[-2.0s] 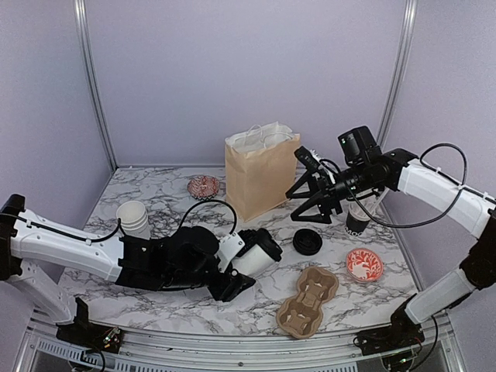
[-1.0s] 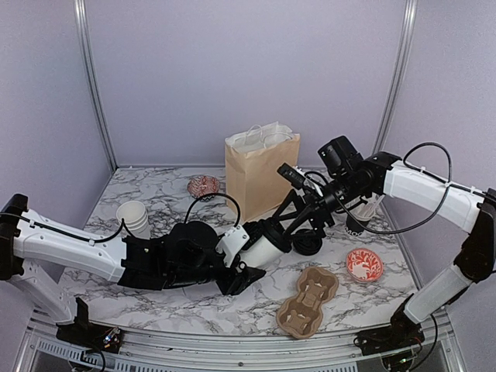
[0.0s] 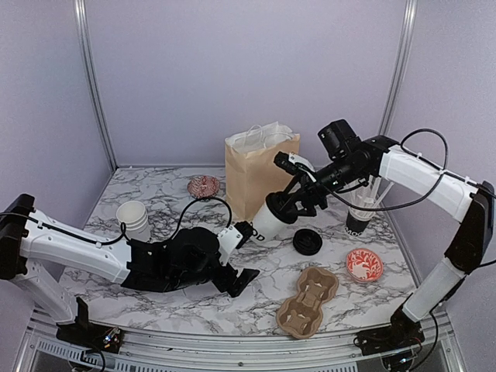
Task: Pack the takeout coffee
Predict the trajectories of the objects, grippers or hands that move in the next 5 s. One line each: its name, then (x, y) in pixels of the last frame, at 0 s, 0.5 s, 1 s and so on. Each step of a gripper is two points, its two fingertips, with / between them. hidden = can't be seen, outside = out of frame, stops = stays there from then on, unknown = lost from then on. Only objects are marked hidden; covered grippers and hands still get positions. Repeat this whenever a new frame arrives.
white coffee cup with black lid: (272, 218) (297, 205) (305, 206) stops
stack of white paper cups: (135, 225) (135, 225) (135, 225) (135, 225) (135, 225) (135, 225) (133, 223) (127, 214) (131, 206) (143, 207) (155, 207)
single white paper cup: (134, 220) (134, 220) (134, 220) (134, 220) hidden (134, 220) (133, 219) (125, 209) (130, 202) (142, 202) (153, 202)
robot's left gripper: (233, 248)/(258, 274) (225, 252)/(250, 276) (227, 254)/(251, 279) (218, 251)/(244, 276) (146, 200)/(167, 205) (130, 203)/(143, 205) (140, 214)/(143, 215) (134, 197)/(134, 197) (139, 192)/(139, 193) (146, 192)/(146, 193) (157, 191)/(158, 191)
robot's right gripper: (282, 213)/(284, 197) (299, 204)/(307, 189) (302, 206)/(312, 193) (297, 202)/(312, 185) (304, 215)/(309, 192) (300, 250)/(297, 230) (299, 251)/(296, 231) (299, 254)/(295, 235) (297, 255)/(293, 237) stops

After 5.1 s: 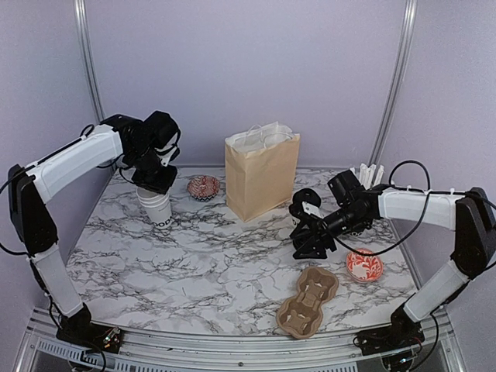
stack of white paper cups: (157, 207) (205, 239) (229, 241) (233, 246) (233, 248) (235, 246) hidden hidden hidden (236, 245) (234, 244)
single white paper cup: (155, 202) (202, 234) (226, 236) (228, 237) (226, 232) (234, 219) (228, 264) (231, 280) stops
robot's left gripper: (165, 193)/(165, 193) (211, 229)/(212, 229) (232, 228)/(232, 229) (239, 230)/(240, 230) (234, 223)/(235, 223) (236, 201)/(237, 201) (228, 276)/(229, 277) (238, 286)/(239, 288) (243, 272)/(250, 287) (214, 217)/(228, 224) (214, 228)/(222, 231)
robot's right gripper: (294, 257)/(291, 238) (265, 214)/(268, 207) (250, 224)/(253, 224) (244, 225)/(247, 227) (241, 234)/(248, 236) (249, 221)/(253, 215) (305, 214)/(305, 189) (310, 227)/(311, 198) (310, 227)/(311, 198) (311, 229)/(313, 200) (313, 231)/(315, 201)

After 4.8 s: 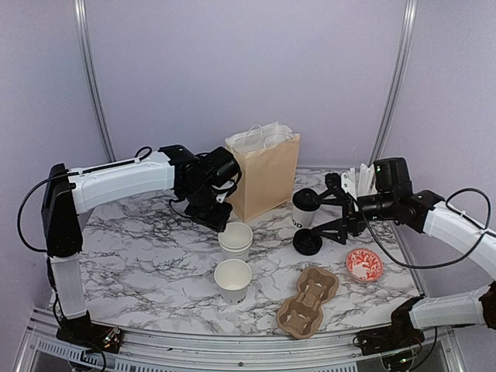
stack of white paper cups: (236, 245) (229, 241) (150, 203) (133, 206) stops
robot's left gripper: (212, 226)/(223, 230) (216, 228)/(216, 228) (135, 194)/(135, 194) (117, 200)/(121, 200) (114, 170)/(128, 169) (154, 186)/(166, 191) (156, 193)/(169, 199) (156, 194)/(169, 200) (164, 200)/(177, 207) (174, 203)/(186, 211) (174, 203)/(187, 212)
robot's right gripper: (312, 230)/(315, 201) (313, 231)/(315, 201) (312, 229)/(316, 200) (312, 222)/(319, 199) (306, 252)/(309, 235) (301, 250)/(305, 235) (300, 251)/(303, 243) (300, 248)/(301, 245) (300, 242)/(301, 240) (299, 251)/(302, 241) (300, 254)/(301, 250)

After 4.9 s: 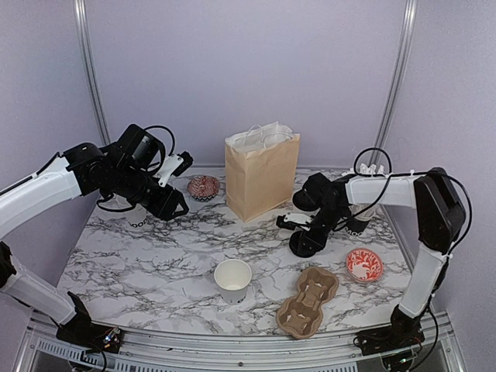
black plastic lid: (304, 243) (298, 229) (286, 189) (282, 173) (283, 175) (283, 176) (248, 200) (219, 252) (224, 262) (229, 266) (234, 269)
robot's left gripper: (174, 203)/(187, 212) (189, 194)/(203, 207) (247, 179)/(265, 210) (267, 170)/(289, 203) (271, 165)/(294, 194) (273, 169)/(292, 193) (238, 184)/(254, 208) (209, 240)/(221, 264) (216, 248)/(228, 271) (220, 255)/(232, 277) (227, 256)/(238, 278)
robot's right gripper: (300, 254)/(302, 250) (296, 240)/(296, 238) (290, 186)/(288, 185) (294, 186)/(292, 185) (295, 189)/(292, 188) (298, 193)/(290, 188) (310, 217)/(303, 201) (291, 255)/(288, 241) (289, 259)/(285, 244) (289, 261)/(285, 246) (290, 263)/(286, 247)

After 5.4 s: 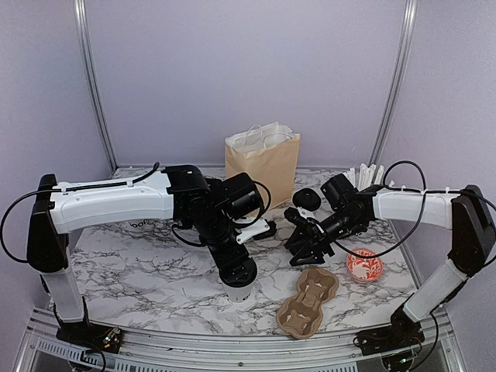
robot's left gripper: (231, 253)/(247, 281) (215, 205)/(241, 235) (206, 238)/(229, 248) (219, 254)/(237, 256) (220, 267)/(232, 269) (222, 267)/(230, 268) (218, 266)/(230, 267) (201, 251)/(213, 248) (205, 272)/(213, 268) (209, 275)/(217, 272) (215, 277)/(222, 274)
robot's right gripper: (291, 264)/(286, 248) (289, 231)/(290, 209) (279, 241)/(281, 233) (258, 269)/(261, 264) (252, 272)/(254, 267) (248, 264)/(252, 260) (245, 258)/(249, 252) (247, 252)/(250, 245) (251, 257)/(253, 251) (252, 260)/(254, 254) (251, 264)/(253, 259)

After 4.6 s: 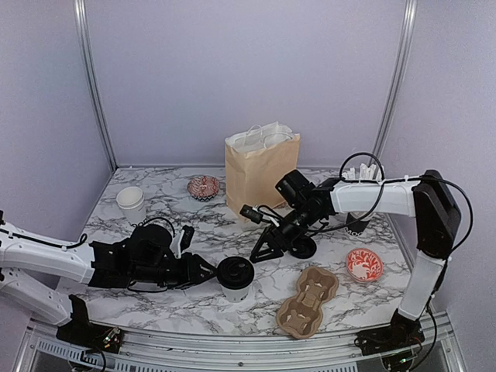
single white paper cup: (236, 281) (238, 282) (240, 282) (240, 282) (240, 282) (240, 282) (222, 266) (189, 247) (156, 240) stops
black plastic lid: (235, 272) (238, 274) (239, 274) (239, 274) (239, 274) (240, 274) (221, 257) (188, 239) (154, 232) stops
robot's left gripper: (210, 276)/(218, 273) (216, 277)/(222, 274) (214, 272)/(221, 270) (225, 242)/(246, 252) (225, 257)/(242, 281) (231, 262)/(246, 284) (226, 255)/(241, 275) (159, 218)/(179, 227) (142, 226)/(164, 232) (135, 214)/(163, 222) (135, 199)/(163, 204)
robot's right gripper: (252, 260)/(254, 255) (251, 264)/(253, 259) (247, 258)/(250, 253) (258, 232)/(260, 225) (285, 211)/(284, 194) (287, 216)/(286, 199) (287, 218)/(287, 201) (287, 218)/(286, 201) (271, 171)/(278, 157) (268, 150)/(277, 137) (258, 147)/(268, 136)

